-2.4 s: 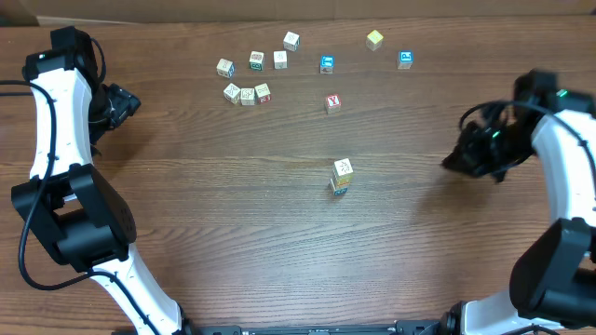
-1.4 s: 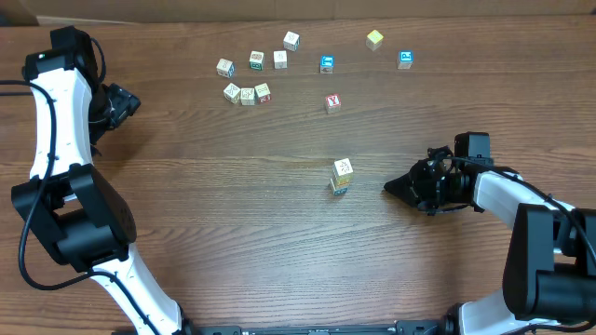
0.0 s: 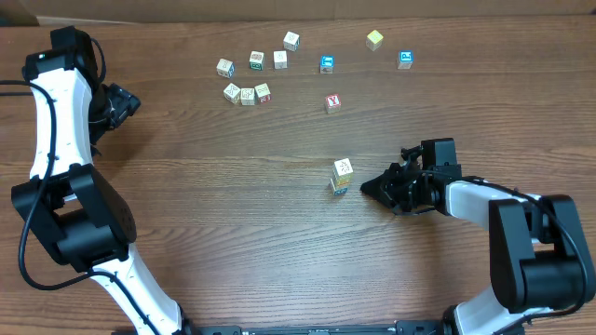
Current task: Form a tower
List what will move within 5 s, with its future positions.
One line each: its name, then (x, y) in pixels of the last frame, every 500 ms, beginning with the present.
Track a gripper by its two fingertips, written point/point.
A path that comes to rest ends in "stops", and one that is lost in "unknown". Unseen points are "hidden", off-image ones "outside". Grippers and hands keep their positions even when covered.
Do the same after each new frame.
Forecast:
robot's right gripper: (364, 189)/(364, 189) (360, 187)/(360, 187) (356, 186)/(356, 186) (355, 186)/(355, 186) (354, 185)/(354, 185) (348, 188)/(348, 188) (349, 190)/(349, 190) (349, 188)/(349, 188) (345, 191)/(345, 191) (346, 186)/(346, 186) (345, 181)/(345, 181)

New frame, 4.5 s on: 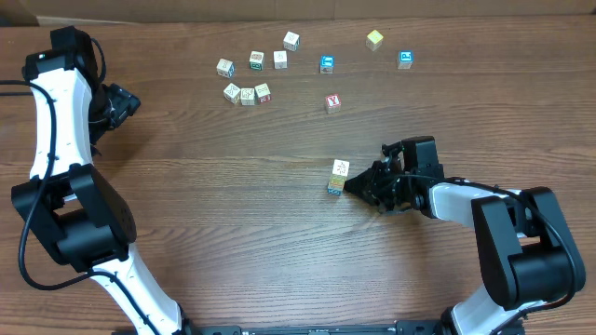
robot's left gripper: (100, 153)/(130, 119) (100, 153)/(130, 119) (100, 153)/(130, 119) (100, 153)/(130, 119) (100, 153)/(130, 119) (100, 153)/(130, 119) (100, 153)/(130, 119) (100, 153)/(130, 119) (111, 133)/(145, 99) (115, 90)/(151, 59) (147, 103)/(187, 88)
robot's right gripper: (346, 186)/(346, 186) (345, 181)/(345, 181) (346, 176)/(346, 176) (350, 169)/(350, 169) (391, 123)/(398, 125) (398, 117)/(439, 116) stops

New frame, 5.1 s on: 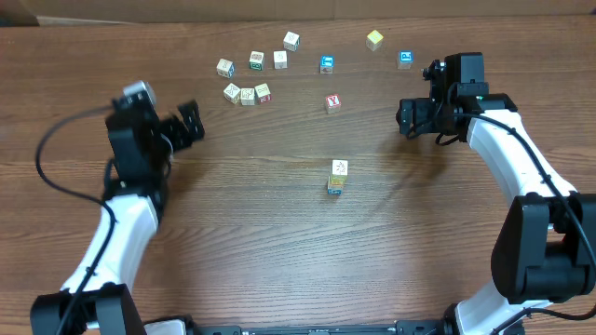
robot's left gripper: (155, 123)/(194, 109) (168, 184)/(207, 172) (163, 192)/(204, 182) (161, 206)/(203, 198) (153, 198)/(202, 195) stops
robot's right gripper: (400, 117)/(441, 115) (400, 117)/(441, 115) (400, 117)/(441, 115) (400, 117)/(441, 115) (400, 118)/(441, 115) (400, 118)/(441, 115) (400, 117)/(441, 115) (400, 118)/(441, 115) (415, 101)/(460, 100) (399, 132)/(440, 126) (393, 174)/(431, 167)

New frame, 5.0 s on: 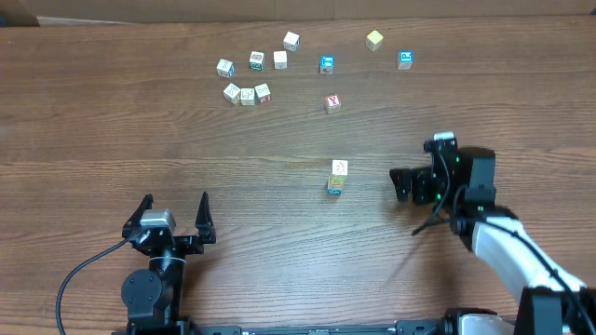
robot's right gripper: (393, 174)/(431, 167) (393, 198)/(432, 188) (396, 206)/(436, 194) (398, 203)/(442, 189) (405, 197)/(452, 182) stops

